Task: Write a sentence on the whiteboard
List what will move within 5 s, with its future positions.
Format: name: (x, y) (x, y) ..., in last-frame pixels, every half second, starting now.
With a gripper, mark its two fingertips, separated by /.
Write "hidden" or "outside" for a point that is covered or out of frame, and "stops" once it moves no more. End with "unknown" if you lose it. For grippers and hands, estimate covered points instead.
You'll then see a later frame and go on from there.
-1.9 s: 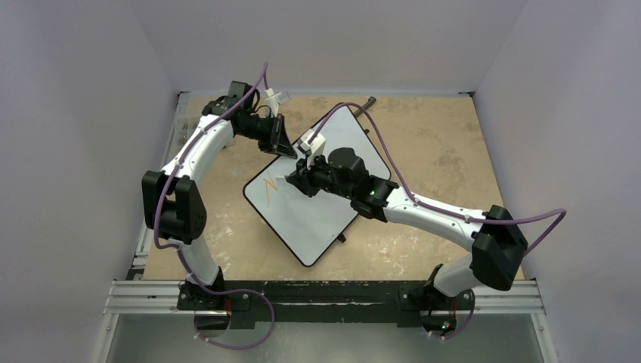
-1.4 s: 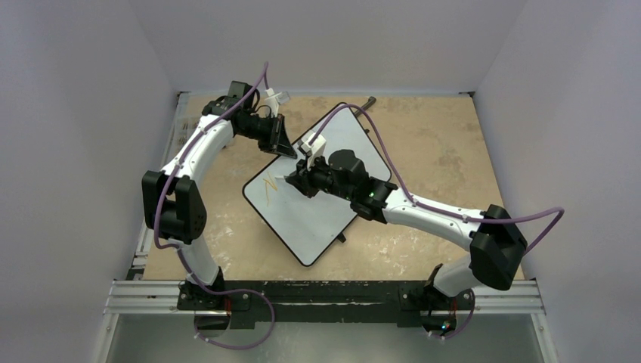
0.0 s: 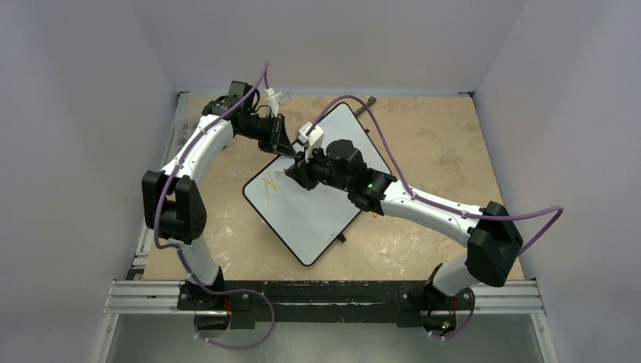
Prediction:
white marker with orange ink: (284, 171) (287, 178) (291, 182) (300, 178) (299, 173) (294, 169) (295, 172) (301, 178) (295, 164) (299, 168) (301, 168)
robot's right gripper: (287, 171)/(288, 170) (289, 182)/(290, 180) (296, 180)/(298, 179) (308, 172)/(309, 171) (303, 172)/(304, 171) (296, 166)/(297, 165) (299, 172)/(300, 171) (304, 178)/(305, 177) (297, 162)/(299, 160) (306, 172)/(308, 171) (304, 166)/(306, 165)

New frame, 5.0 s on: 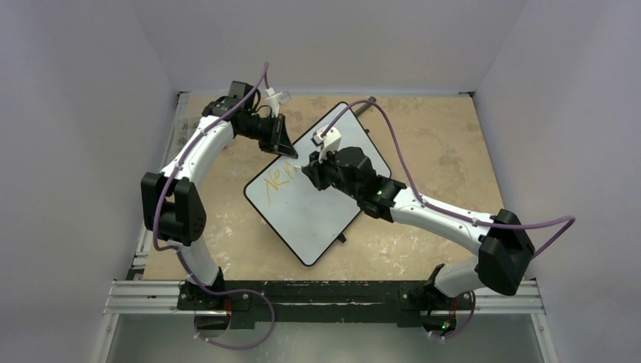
white marker with orange ink: (301, 168) (300, 161) (315, 166) (330, 170) (329, 171) (328, 172) (325, 177) (316, 191) (297, 201) (287, 203) (292, 209)
robot's right gripper: (305, 167)/(307, 166) (302, 159)/(304, 158) (317, 165)/(319, 163) (333, 169)/(335, 168) (334, 169)/(336, 168) (332, 173)/(333, 172) (334, 171)/(335, 169) (324, 185)/(325, 184) (297, 205)/(298, 203) stops

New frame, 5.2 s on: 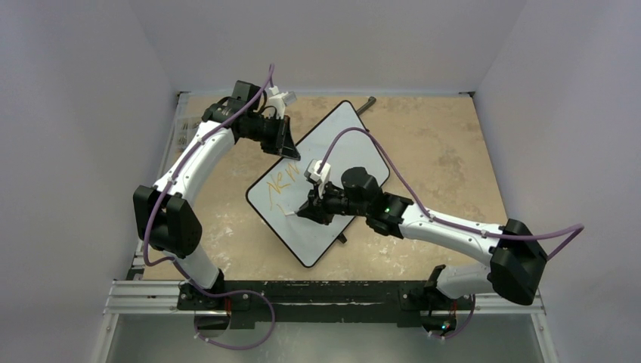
white marker with orange ink: (295, 213) (296, 211) (297, 208) (298, 206) (300, 212) (296, 213) (295, 209) (300, 203) stops
robot's right gripper: (299, 211)/(299, 209) (299, 211)/(300, 210) (297, 203)/(298, 202) (300, 203)/(302, 201) (304, 212)/(305, 210) (298, 214)/(299, 212) (296, 208)/(297, 206) (304, 195)/(306, 194) (305, 201)/(306, 199) stops

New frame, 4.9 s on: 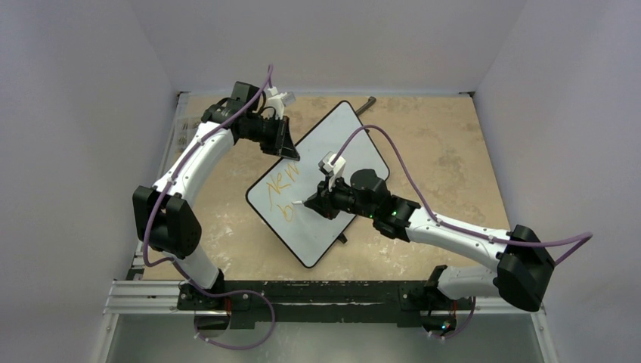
white marker with orange ink: (302, 203) (304, 200) (304, 200) (303, 200) (302, 201) (306, 207) (309, 200) (315, 190) (315, 189) (311, 192) (312, 196)
robot's right gripper: (306, 201)/(308, 199) (309, 197)/(310, 196) (307, 196)/(308, 195) (306, 198)/(308, 196) (304, 200)/(305, 198) (308, 206)/(310, 204) (312, 196)/(314, 195) (318, 188)/(319, 187) (318, 188)/(320, 186) (313, 191)/(314, 190) (315, 197)/(317, 195)

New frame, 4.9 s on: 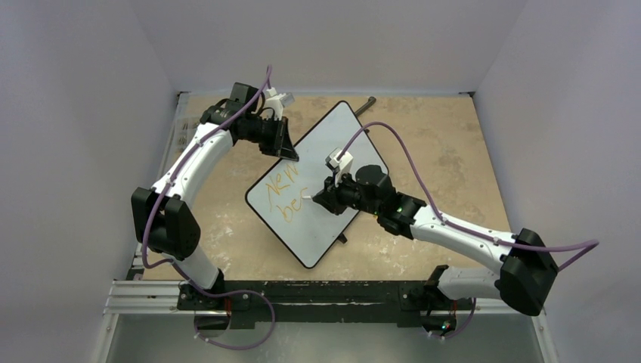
white marker with orange ink: (311, 198) (314, 193) (312, 187) (317, 193) (322, 202) (319, 210) (309, 190) (318, 175) (321, 184) stops
robot's right gripper: (315, 197)/(316, 195) (318, 191)/(319, 190) (315, 184)/(317, 183) (321, 192)/(322, 191) (325, 202)/(327, 201) (322, 209)/(323, 208) (312, 185)/(314, 184) (322, 173)/(324, 172) (324, 184)/(326, 183) (328, 189)/(329, 188) (320, 175)/(321, 174)

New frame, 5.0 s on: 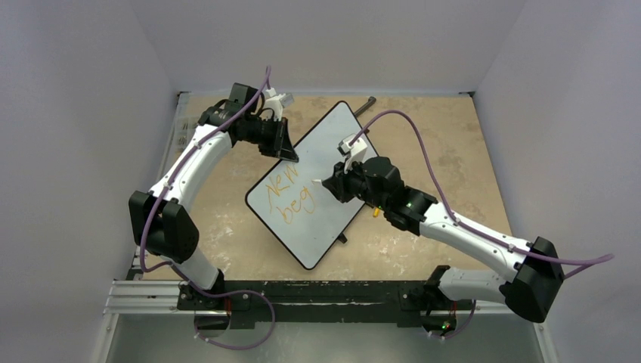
white marker with orange ink: (322, 183) (310, 174) (315, 172) (322, 168) (322, 174) (325, 178) (322, 173) (328, 175) (331, 174) (330, 169) (329, 164)
robot's right gripper: (325, 181)/(326, 180) (313, 173)/(315, 172) (318, 171)/(320, 170) (324, 165)/(326, 164) (325, 173)/(327, 172) (330, 181)/(332, 180) (325, 173)/(327, 172) (328, 165)/(330, 164) (335, 178)/(337, 177) (336, 169)/(338, 168) (332, 164)/(334, 163)

